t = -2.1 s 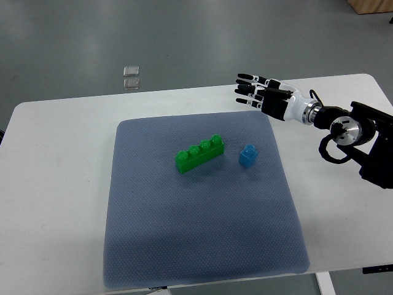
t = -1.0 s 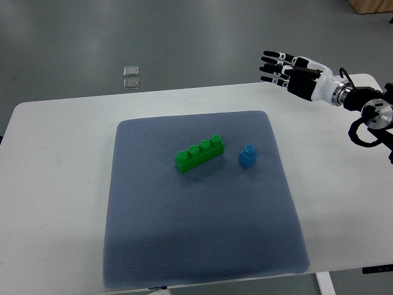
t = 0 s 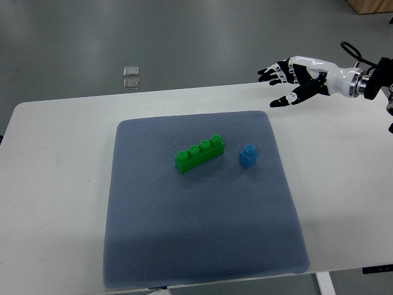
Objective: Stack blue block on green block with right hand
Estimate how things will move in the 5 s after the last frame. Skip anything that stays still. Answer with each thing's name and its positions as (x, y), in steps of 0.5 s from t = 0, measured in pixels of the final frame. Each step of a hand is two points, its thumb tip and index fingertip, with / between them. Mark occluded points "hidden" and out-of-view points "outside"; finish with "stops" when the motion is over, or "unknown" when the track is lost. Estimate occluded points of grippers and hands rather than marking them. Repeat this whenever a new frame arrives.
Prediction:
small blue block: (248, 156) (248, 156) (248, 156) (248, 156) (248, 156) (248, 156) (249, 156) (249, 156) (248, 156) (247, 150) (233, 141)
right robot hand: (270, 105)/(259, 80) (272, 148)/(252, 127) (259, 164)/(238, 146) (259, 164)/(239, 148) (257, 164)/(239, 150) (255, 163)/(239, 152) (255, 165)/(239, 156) (253, 162)/(239, 156) (253, 161)/(239, 154) (251, 156)/(238, 149) (238, 147)/(224, 140)

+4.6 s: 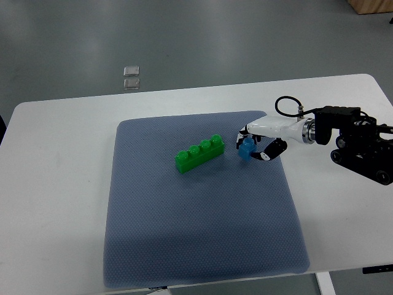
small blue block: (247, 149) (230, 140) (214, 130) (207, 134) (205, 140) (204, 142) (203, 142) (202, 145) (204, 145) stops
right robot hand: (251, 155)/(238, 148) (235, 146)/(221, 139) (219, 136)/(204, 129) (210, 140)/(196, 133) (209, 145)/(194, 139) (208, 147)/(194, 141) (207, 148)/(193, 142) (206, 151)/(192, 144) (207, 152)/(193, 145) (208, 157)/(192, 147) (207, 157)/(191, 146)

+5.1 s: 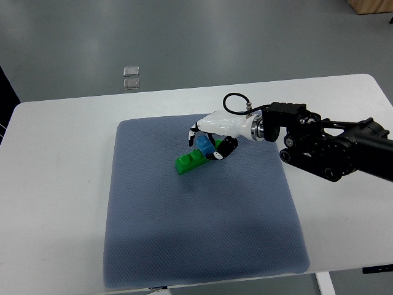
right robot hand: (206, 156)/(190, 146) (206, 153)/(189, 143) (206, 153)/(189, 143) (207, 153)/(188, 141) (208, 152)/(188, 139) (208, 152)/(188, 138) (207, 149)/(188, 138) (205, 147)/(189, 138) (204, 146)/(190, 139) (205, 149)/(192, 142) (208, 150)/(191, 138)

